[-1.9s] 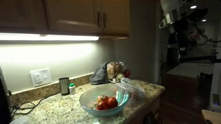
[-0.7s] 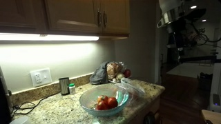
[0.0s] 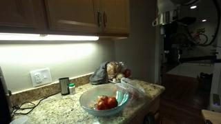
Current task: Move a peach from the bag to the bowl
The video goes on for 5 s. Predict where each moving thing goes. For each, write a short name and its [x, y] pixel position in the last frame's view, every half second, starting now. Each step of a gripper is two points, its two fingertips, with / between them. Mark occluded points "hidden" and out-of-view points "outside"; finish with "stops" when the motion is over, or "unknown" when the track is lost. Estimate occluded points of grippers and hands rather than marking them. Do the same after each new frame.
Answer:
gripper: [169, 53]/[168, 57] [164, 58]/[161, 63] [164, 59]/[160, 63] [160, 61]/[156, 66] [155, 61]/[151, 66] [149, 62]/[144, 68] [144, 64]/[139, 69] [142, 66]/[137, 71] [142, 66]/[137, 71] [140, 68]/[134, 74] [139, 73]/[133, 78]

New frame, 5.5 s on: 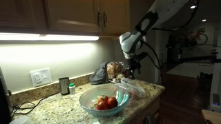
gripper: [139, 74]/[134, 79] [138, 75]/[132, 80] [137, 77]/[131, 81] [138, 79]/[131, 83] [137, 81]/[130, 85] [137, 83]/[130, 87] [136, 85]/[129, 88] [136, 86]/[129, 90] [136, 86]/[129, 88] [138, 86]/[130, 89] [138, 87]/[130, 89]

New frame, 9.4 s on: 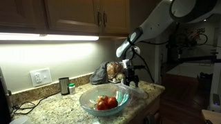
orange peach: [134, 92] [134, 92] [134, 92] [134, 92] [134, 92] [135, 92] [135, 91] [133, 90] [131, 86] [128, 82] [128, 81]
clear plastic bag: [132, 93] [132, 93] [132, 93] [132, 93] [132, 93] [132, 94] [132, 94] [132, 93] [130, 92] [128, 90] [128, 90]
gripper: [137, 88]/[130, 90] [136, 89]/[131, 91] [137, 89]/[130, 91] [137, 89]/[130, 90] [138, 89]/[130, 91] [139, 91]/[132, 93] [139, 92]/[133, 93] [138, 91]/[133, 92] [134, 87]/[129, 88] [131, 81]/[126, 83] [132, 80]/[127, 82]

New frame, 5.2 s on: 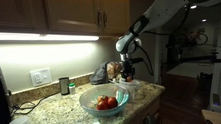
orange peach: [129, 81] [130, 85] [130, 86] stops
gripper: [132, 80]/[127, 83] [133, 81]/[128, 84] [134, 80]/[127, 84] [135, 80]/[128, 84] [134, 83]/[130, 85] [135, 83]/[130, 86] [135, 82]/[128, 86] [135, 82]/[128, 86] [134, 84]/[127, 88] [134, 85]/[128, 89] [134, 87]/[129, 90]

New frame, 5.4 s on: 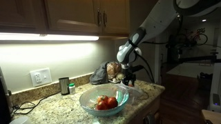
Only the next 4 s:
orange peach: [131, 87] [129, 84] [128, 80] [127, 77] [127, 77] [126, 77] [125, 77] [124, 78] [122, 78]
gripper: [133, 87]/[129, 89] [132, 84]/[127, 87] [130, 79]/[125, 81] [130, 75]/[125, 77] [129, 76]/[125, 77] [128, 76]/[125, 77] [127, 76]/[124, 77] [125, 77]/[123, 78] [124, 78]/[122, 78]

